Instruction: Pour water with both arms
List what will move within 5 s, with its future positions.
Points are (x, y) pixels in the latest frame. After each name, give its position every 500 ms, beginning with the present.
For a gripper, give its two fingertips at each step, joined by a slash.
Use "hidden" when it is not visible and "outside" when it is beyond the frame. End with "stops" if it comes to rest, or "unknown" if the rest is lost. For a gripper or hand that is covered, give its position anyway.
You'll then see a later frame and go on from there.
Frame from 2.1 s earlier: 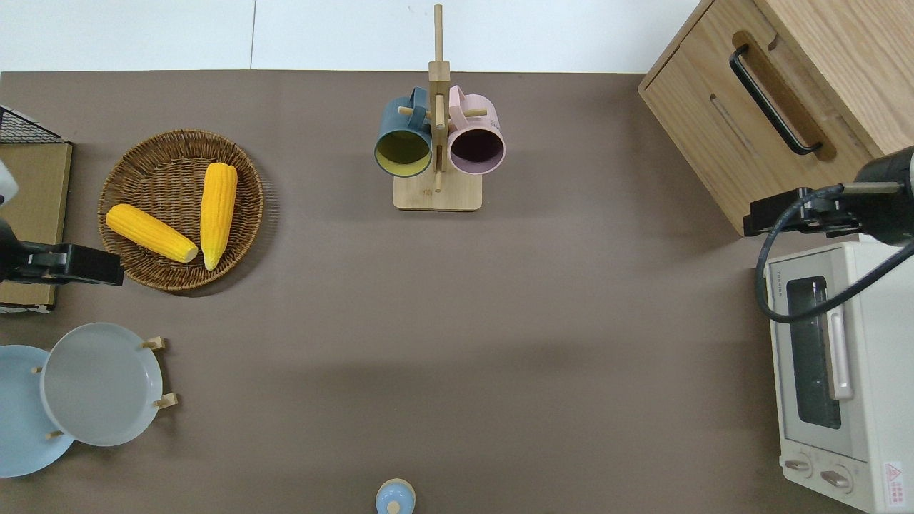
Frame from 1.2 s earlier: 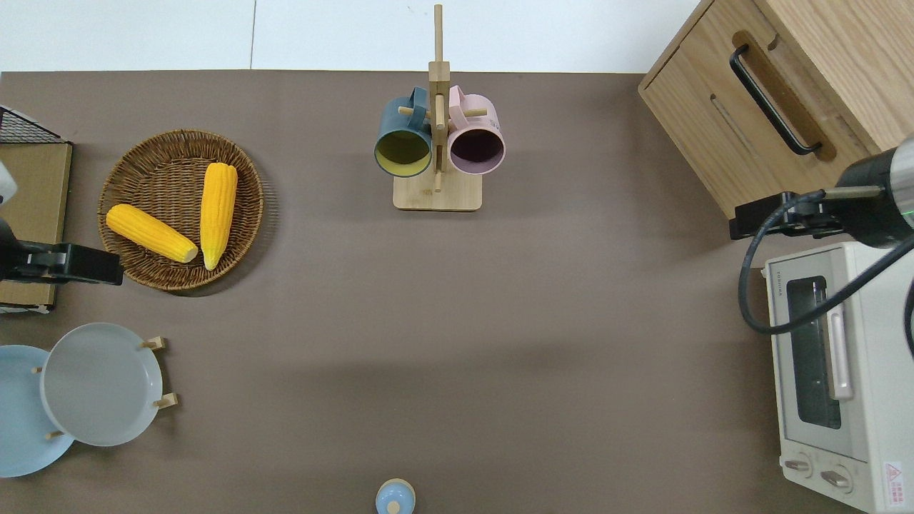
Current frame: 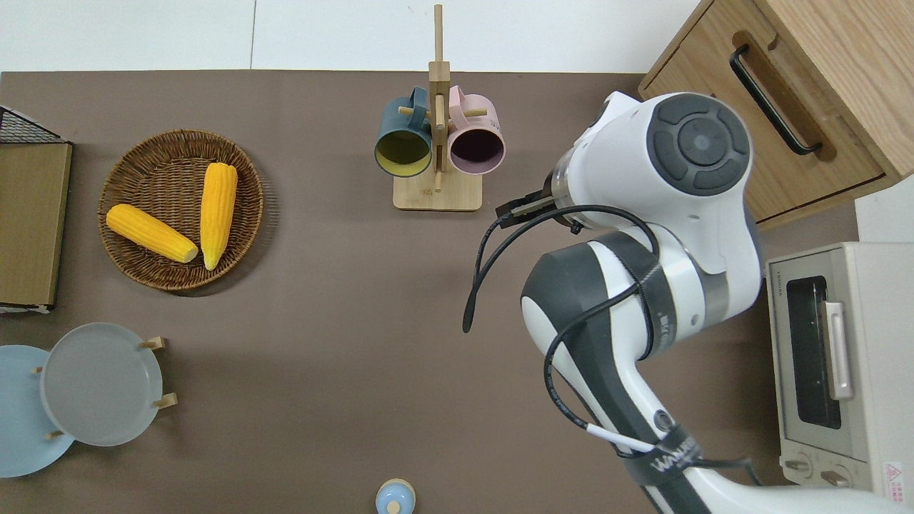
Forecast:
pink mug: (476, 136) (476, 136) (476, 136) (478, 136) (482, 134) (488, 132) (516, 126) (558, 127) (578, 156) (547, 223) (454, 287)
right gripper: (498, 218)/(504, 207) (481, 190)/(492, 174) (480, 157)/(501, 147) (484, 150)/(506, 139) (489, 147)/(510, 135) (495, 144)/(515, 132) (524, 138)/(544, 124) (567, 140)/(585, 125) (586, 167)/(604, 151) (552, 231)/(573, 218) (454, 288)/(477, 279)

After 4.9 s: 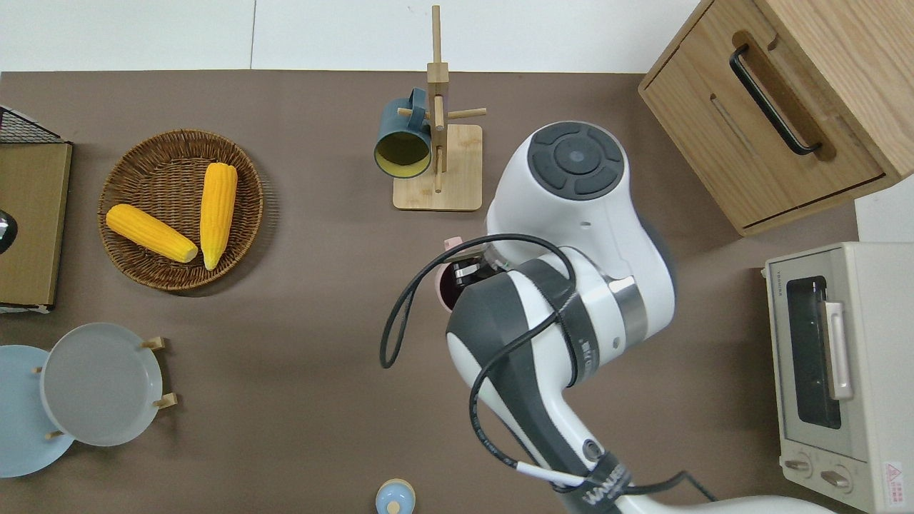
pink mug: (466, 281) (381, 324) (347, 328) (340, 328) stops
clear bottle with metal rim: (1, 231) (63, 278) (129, 333) (172, 364) (174, 370) (190, 373) (236, 389) (271, 403) (291, 410) (312, 417) (315, 418)
left gripper: outside (49, 303)/(63, 254) (120, 348)/(126, 307) (167, 380)/(176, 343) (173, 385)/(180, 348) (188, 388)/(196, 352) (236, 403)/(246, 370) (274, 413)/(282, 383) (298, 417)/(301, 388) (322, 420)/(319, 393) (330, 416)/(314, 396)
right gripper: (466, 283)/(488, 273) (381, 322)/(404, 318) (348, 327)/(371, 324) (342, 328)/(364, 325) (337, 327)/(367, 323) (348, 304)/(373, 297) (459, 279)/(468, 261) (562, 266)/(567, 243) (633, 262)/(638, 240) (704, 258)/(708, 236) (732, 255)/(738, 234)

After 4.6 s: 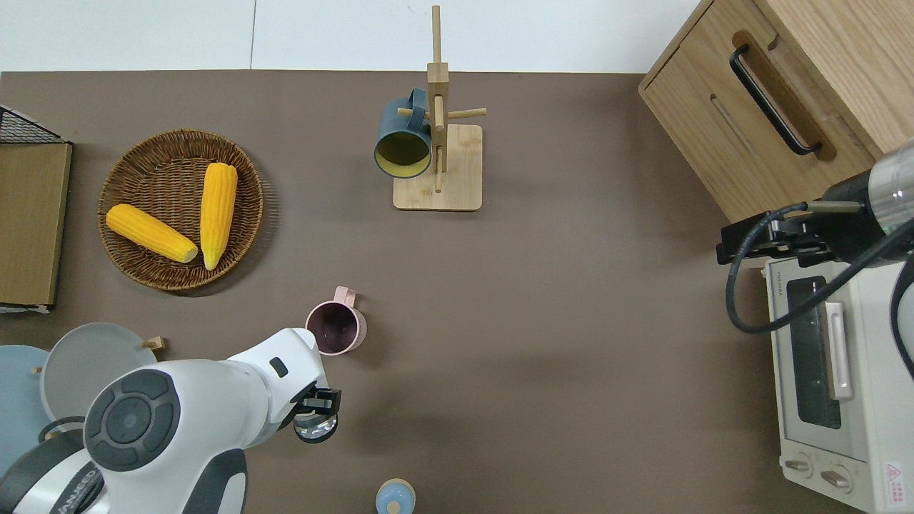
left gripper: (327, 421)/(323, 394) (331, 415)/(312, 397) (334, 409)/(301, 399) (337, 404)/(293, 401) (337, 405)/(291, 402) (338, 406)/(292, 403) (339, 407)/(292, 404) (340, 407)/(293, 404) (342, 404)/(298, 401) (344, 408)/(305, 401) (331, 404)/(300, 389)
right gripper: (718, 257)/(723, 236) (736, 254)/(741, 233) (753, 252)/(760, 230) (769, 250)/(778, 228) (781, 250)/(790, 228) (775, 251)/(782, 230) (766, 252)/(772, 231) (758, 253)/(764, 233) stops

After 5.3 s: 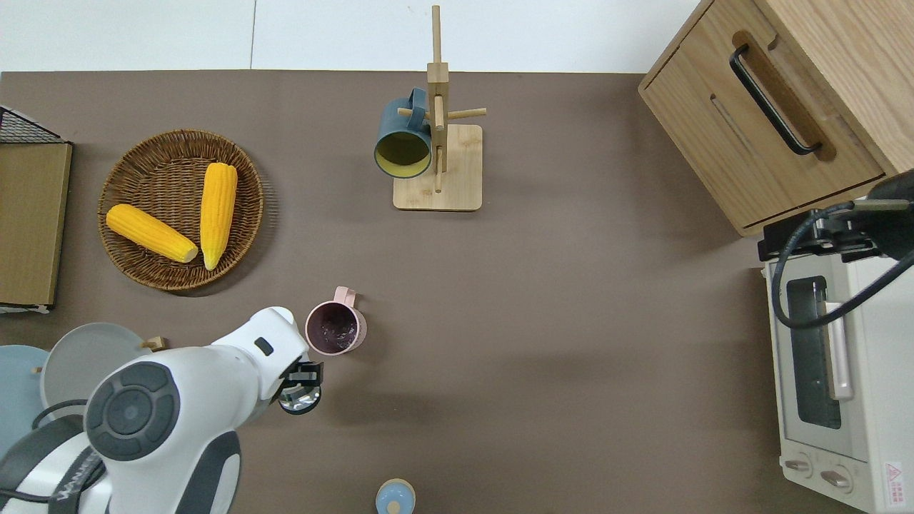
clear bottle with metal rim: (299, 391) (204, 328) (109, 265) (20, 206) hidden hidden hidden hidden hidden hidden hidden
left gripper: (314, 394)/(291, 373) (210, 338)/(195, 308) (105, 281)/(99, 243) (7, 228)/(9, 183) outside outside outside outside outside outside outside

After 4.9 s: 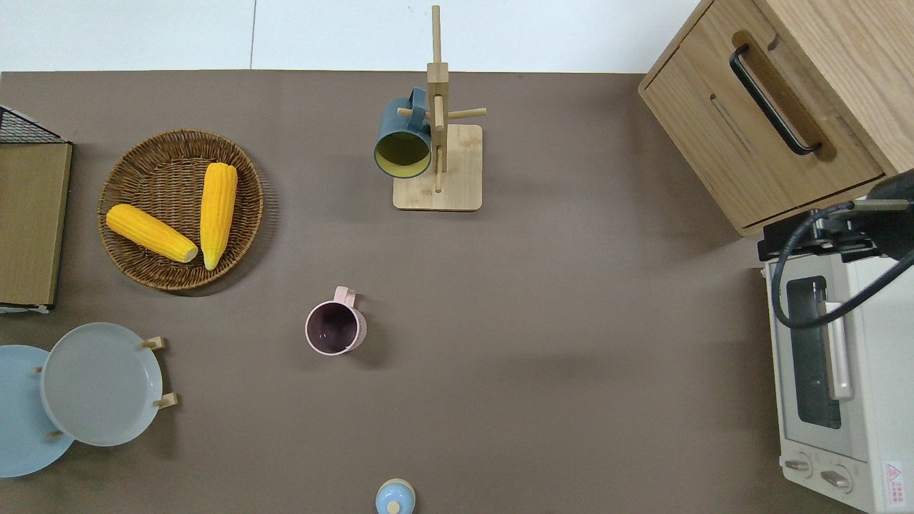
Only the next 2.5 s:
left gripper: outside outside outside outside (59, 227)/(59, 216) (143, 247)/(141, 232)

